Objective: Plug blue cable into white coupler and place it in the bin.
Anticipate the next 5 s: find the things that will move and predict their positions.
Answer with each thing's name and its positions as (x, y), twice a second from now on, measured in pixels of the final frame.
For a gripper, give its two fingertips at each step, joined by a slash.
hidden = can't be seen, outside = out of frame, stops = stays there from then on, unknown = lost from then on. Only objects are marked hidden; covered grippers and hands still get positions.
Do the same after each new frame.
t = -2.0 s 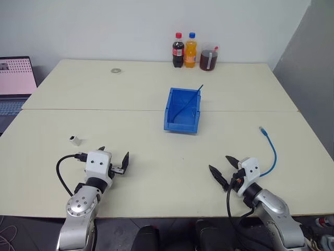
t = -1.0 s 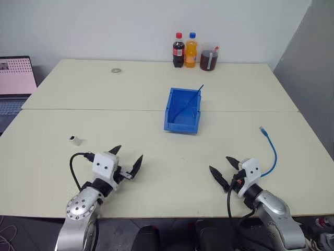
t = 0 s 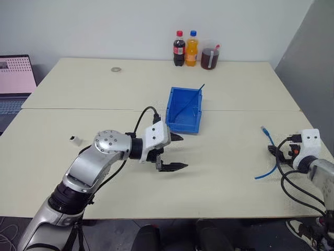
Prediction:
blue network cable: (275, 154) (276, 154) (279, 154) (263, 157) (194, 165) (193, 165) (194, 165) (194, 164) (197, 165) (217, 145) (230, 117)
left gripper: (184, 139)/(188, 165) (184, 140)/(188, 166) (185, 142)/(189, 167) (157, 155)/(163, 178) (131, 159)/(140, 179) (135, 157)/(143, 178) (145, 153)/(152, 172) (153, 156)/(156, 166) (158, 163)/(159, 166) (174, 147)/(175, 151) (180, 132)/(181, 136)
right gripper: (268, 149)/(268, 145) (269, 150)/(270, 147) (275, 151)/(276, 148) (247, 147)/(248, 145) (179, 159)/(180, 156) (180, 165)/(180, 153) (184, 172)/(184, 148) (185, 171)/(188, 147) (189, 169)/(195, 145) (193, 168)/(202, 147) (188, 145)/(199, 135)

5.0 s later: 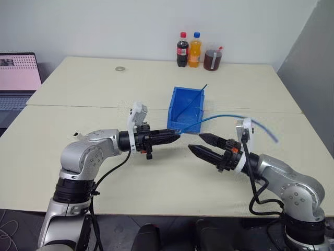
blue network cable: (230, 117) (235, 112) (235, 114) (235, 116) (236, 117) (236, 117) (235, 118) stops
left gripper: (180, 132)/(181, 136) (181, 130)/(182, 134) (181, 131)/(182, 136) (182, 133)/(183, 137) (180, 135)/(182, 141) (169, 143)/(175, 158) (136, 137)/(132, 153) (103, 131)/(89, 148) (90, 130)/(69, 148) (89, 129)/(68, 146) (89, 127)/(69, 144)
right gripper: (188, 145)/(199, 135) (181, 131)/(192, 124) (181, 132)/(188, 127) (182, 131)/(186, 128) (183, 131)/(185, 128) (184, 133)/(186, 130) (185, 135)/(187, 132) stops

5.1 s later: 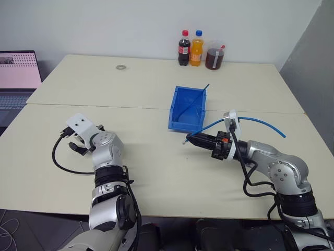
blue network cable: (234, 120) (234, 120) (234, 120) (238, 125) (247, 136) (240, 139) (222, 137) (212, 143) (202, 150) (199, 154) (196, 151)
white coupler: (79, 138) hidden hidden hidden (144, 144) (151, 172) (155, 172) stops
left gripper: (89, 127)/(69, 143) (85, 129)/(71, 141) (80, 132)/(75, 138) (104, 127)/(102, 132) (146, 141)/(148, 148) (156, 169)/(154, 179) (160, 168)/(158, 178) stops
right gripper: (186, 137)/(188, 134) (186, 137)/(188, 134) (186, 138)/(188, 134) (189, 142)/(191, 139) (195, 153)/(198, 149) (189, 156)/(192, 153) (175, 156)/(177, 152) (168, 162)/(170, 157) (162, 167)/(163, 163) (159, 172)/(161, 168) (158, 173)/(160, 169)

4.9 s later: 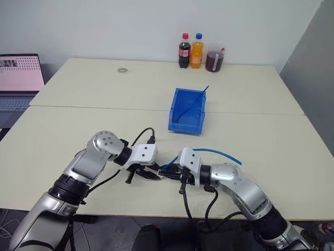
blue network cable: (197, 151) (193, 149) (189, 149) (185, 152) (182, 152) (179, 152) (177, 152) (177, 152) (180, 154) (190, 146) (202, 135)
white coupler: (156, 173) (155, 174) (152, 176) (149, 178) (147, 180) (146, 181) (145, 183) (146, 183) (148, 184) (154, 176) (162, 167)
left gripper: (161, 169)/(160, 179) (161, 170)/(160, 180) (158, 173)/(158, 182) (155, 175)/(155, 184) (153, 176)/(154, 186) (152, 177)/(152, 187) (151, 178)/(151, 188) (152, 178)/(152, 188) (154, 179)/(155, 189) (151, 170)/(154, 185) (147, 158)/(152, 179)
right gripper: (158, 173)/(160, 168) (158, 174)/(159, 170) (155, 176)/(157, 172) (151, 178)/(154, 174) (150, 180)/(152, 175) (148, 180)/(150, 176) (146, 181)/(148, 177) (147, 181)/(149, 177) (149, 184)/(151, 179) (155, 173)/(158, 169) (162, 161)/(165, 157)

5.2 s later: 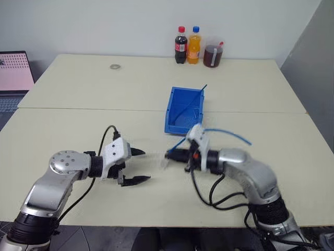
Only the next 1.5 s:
blue network cable: (207, 131) (206, 111) (196, 100) (196, 99)
white coupler: (164, 163) (173, 134) (181, 116) (180, 116)
left gripper: (146, 153)/(151, 177) (149, 136)/(157, 158) (153, 124)/(162, 145) (135, 116)/(150, 133)
right gripper: (165, 156)/(168, 152) (181, 122)/(182, 119) (196, 97)/(196, 95) (219, 127)/(228, 110)

